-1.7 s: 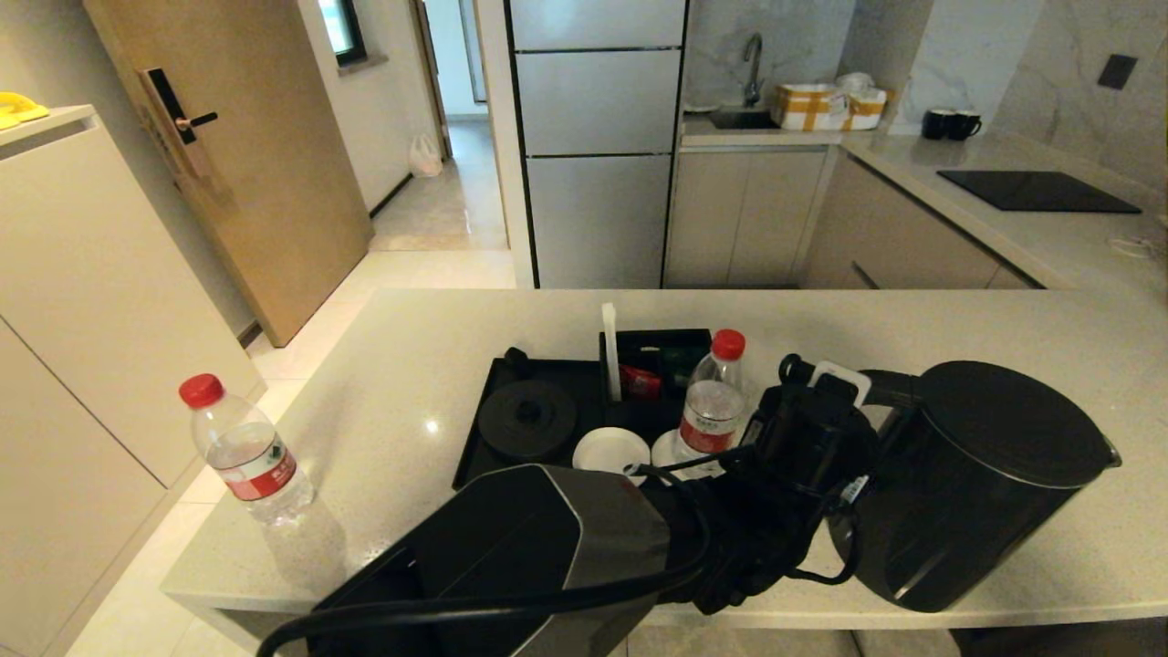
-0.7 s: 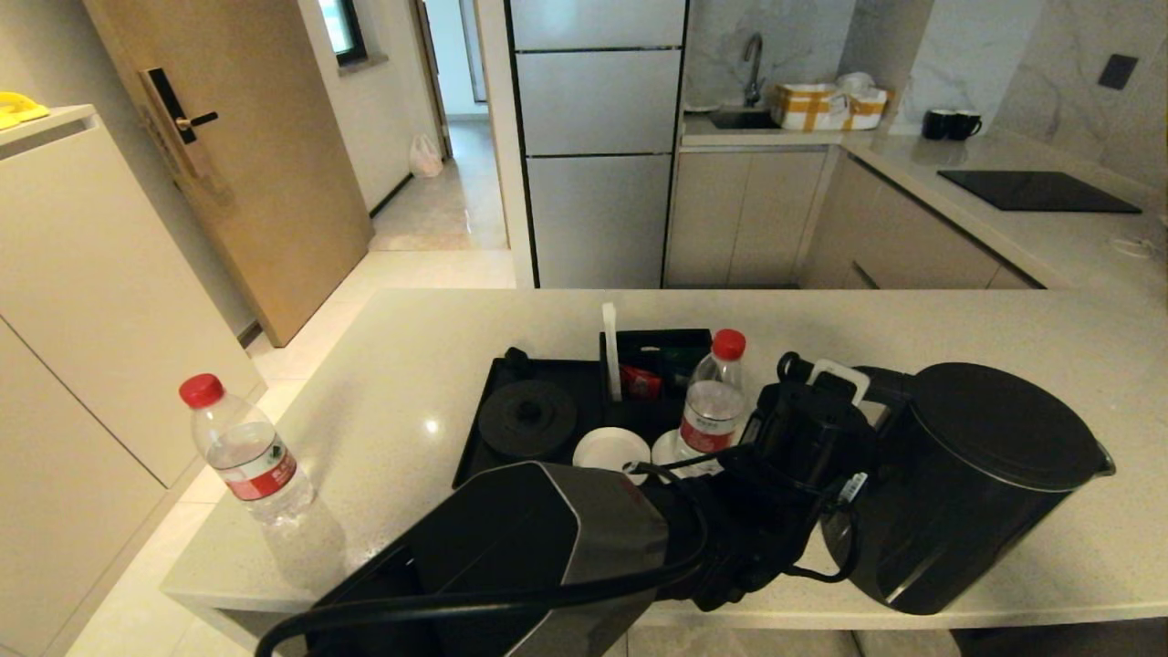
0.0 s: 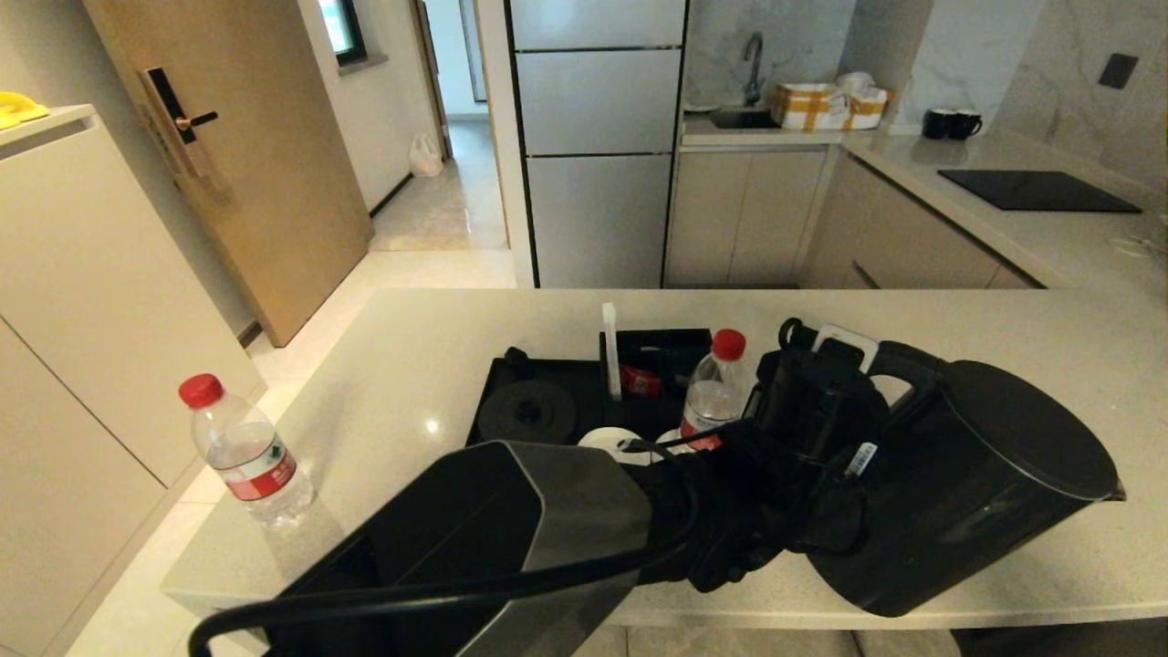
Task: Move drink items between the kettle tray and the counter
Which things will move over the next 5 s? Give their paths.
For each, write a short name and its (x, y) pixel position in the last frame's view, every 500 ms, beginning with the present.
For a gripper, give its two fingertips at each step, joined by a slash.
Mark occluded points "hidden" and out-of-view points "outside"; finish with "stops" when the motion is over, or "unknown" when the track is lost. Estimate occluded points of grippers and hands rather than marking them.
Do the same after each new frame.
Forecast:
black electric kettle: (954, 484) (962, 471) (971, 453) (982, 425) (989, 384) (986, 341) (979, 298) (863, 237) (759, 196) (674, 164) (628, 156)
robot's left gripper: (813, 382)/(832, 391) (815, 368)/(835, 377) (816, 355)/(837, 363) (819, 329)/(842, 337) (821, 286)/(846, 293) (818, 240)/(845, 246) (806, 199)/(835, 203) (703, 154)/(728, 156) (620, 129)/(643, 130) (547, 105)/(569, 105) (503, 99)/(525, 97)

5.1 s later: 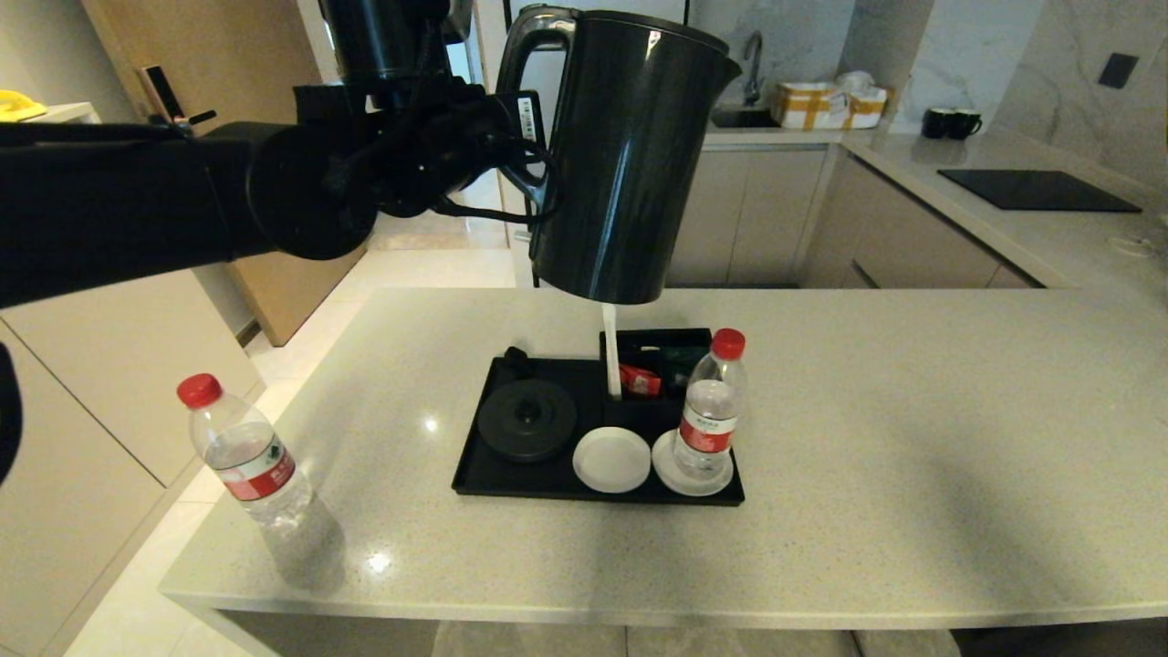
black electric kettle: (622, 155) (585, 184) (548, 214) (531, 242) (516, 277) (520, 308) (533, 331) (544, 340) (539, 341) (521, 347) (519, 356)
robot's left gripper: (497, 101)/(518, 99) (456, 147)/(476, 145) (430, 162)/(450, 159) (427, 181)/(446, 179) (416, 225)/(434, 223) (420, 255)/(437, 253) (439, 279)/(456, 278) (455, 293)/(470, 292) (444, 309)/(460, 309) (422, 315)/(437, 315) (430, 337)/(446, 338)

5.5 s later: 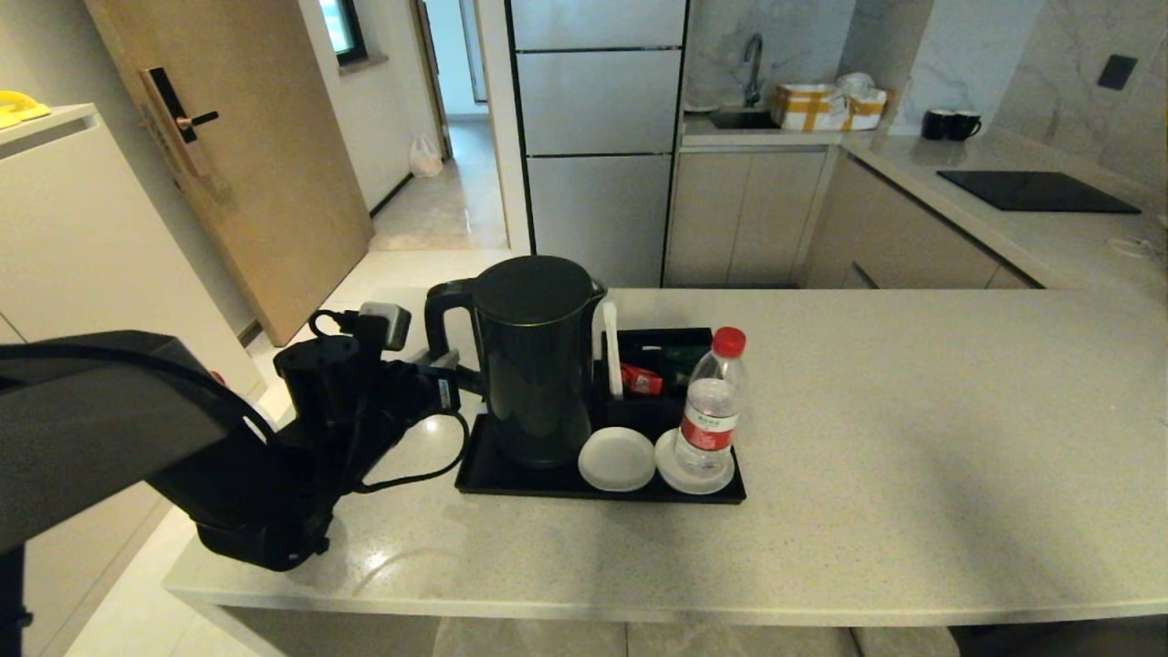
robot's left gripper: (446, 351)/(461, 353) (449, 355)/(464, 357) (449, 353)/(464, 355) (450, 352)/(465, 354) (451, 350)/(467, 352) (450, 345)/(465, 348) (448, 342)/(464, 344) (450, 349)/(465, 351) (452, 357)/(468, 359) (442, 361)/(487, 368) (431, 354)/(494, 363)

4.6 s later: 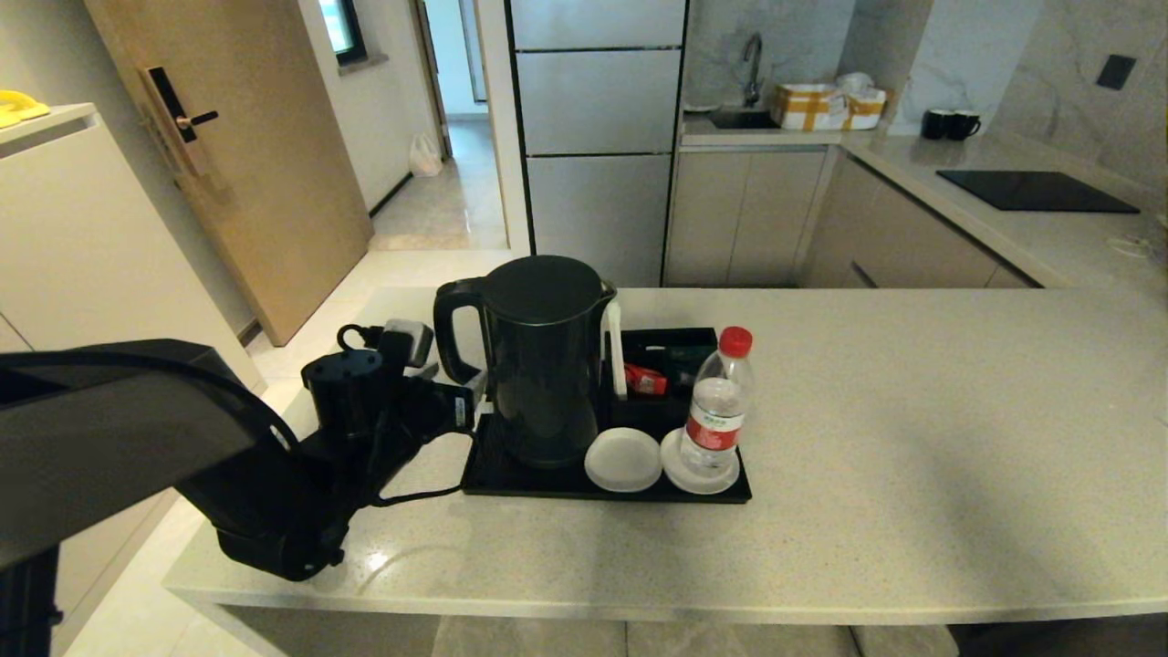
robot's left gripper: (439, 360)/(489, 367) (429, 351)/(493, 360) (420, 346)/(493, 356) (411, 338)/(490, 349) (394, 321)/(479, 334) (356, 304)/(449, 316) (302, 291)/(407, 301) (255, 292)/(370, 299) (166, 301)/(307, 310) (91, 361)/(251, 362) (28, 455)/(180, 448)

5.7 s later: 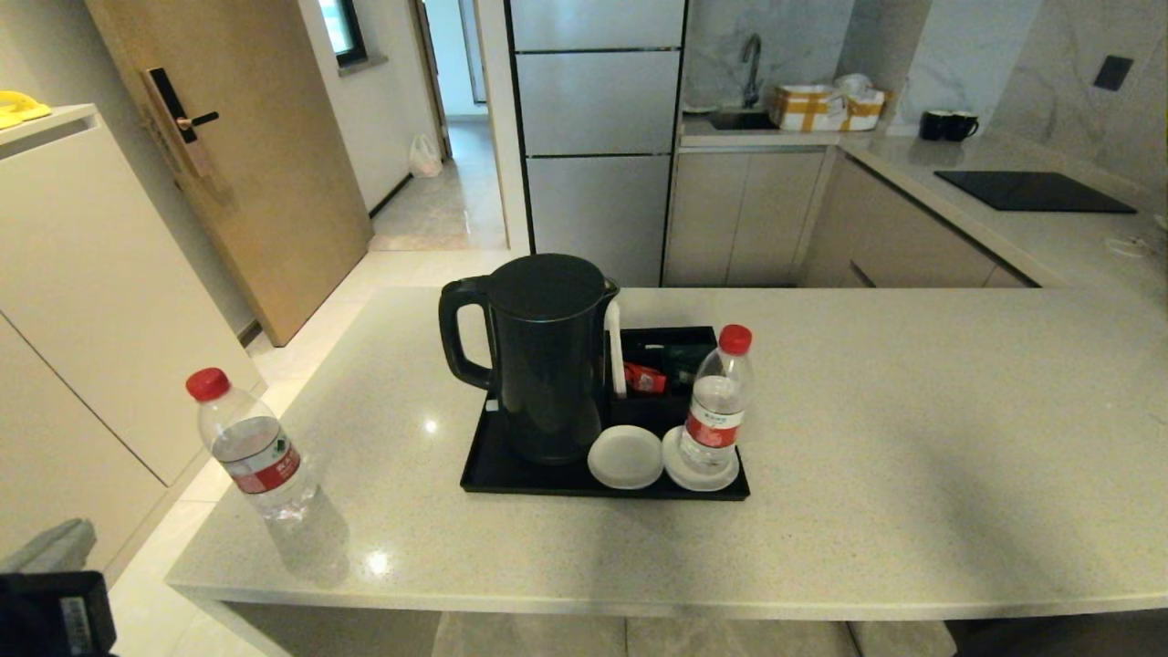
red-capped water bottle: (256, 451) (256, 451) (256, 451) (256, 451) (256, 451) (256, 451) (248, 452) (246, 446) (259, 432) (303, 421) (405, 412)
robot's left gripper: (61, 513)/(69, 512) (114, 552)/(155, 546) (162, 494)/(256, 476) (149, 452)/(258, 433) (175, 447)/(284, 432) (192, 430)/(297, 418) (202, 430)/(282, 421) (219, 425)/(269, 419) (235, 410)/(287, 406) (277, 387)/(331, 387) (393, 374)/(447, 381)

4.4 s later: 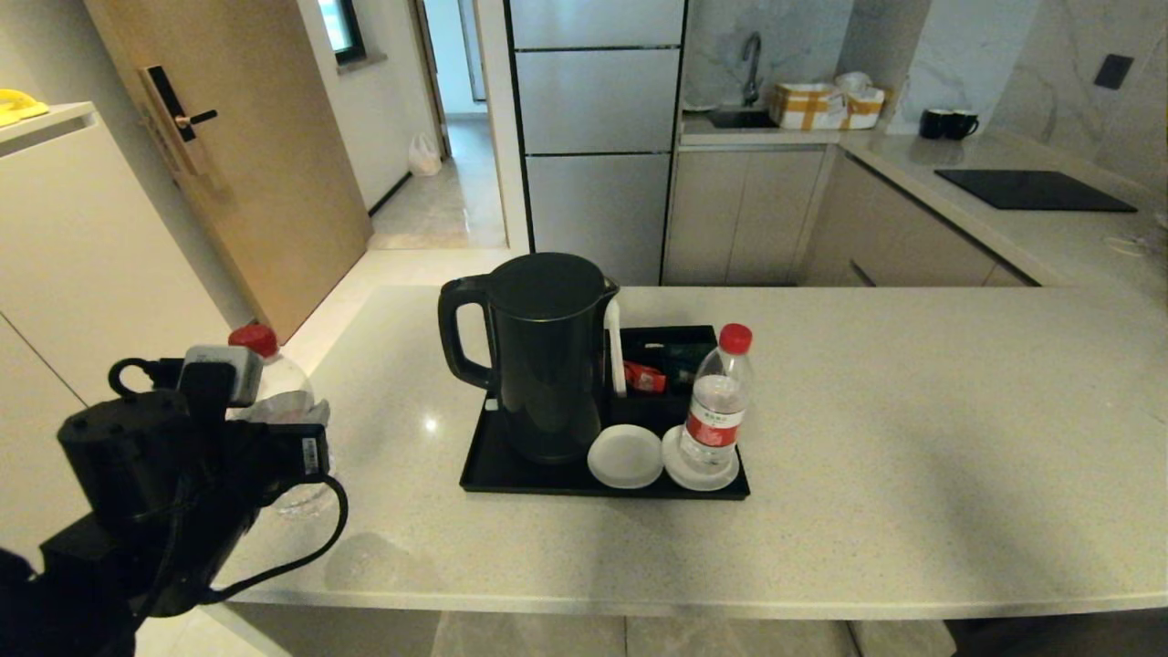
red-capped water bottle: (283, 423) (384, 414) (485, 405) (567, 412) (609, 415) (624, 406) stops
robot's left gripper: (265, 396)/(319, 396) (376, 376)/(430, 382) (474, 376)/(522, 383) (565, 379)/(609, 390) (598, 382)/(640, 395) (607, 380)/(647, 393) (614, 368)/(651, 380) (619, 370)/(655, 382) (612, 376)/(657, 391) (604, 372)/(667, 391) (594, 370)/(665, 392)

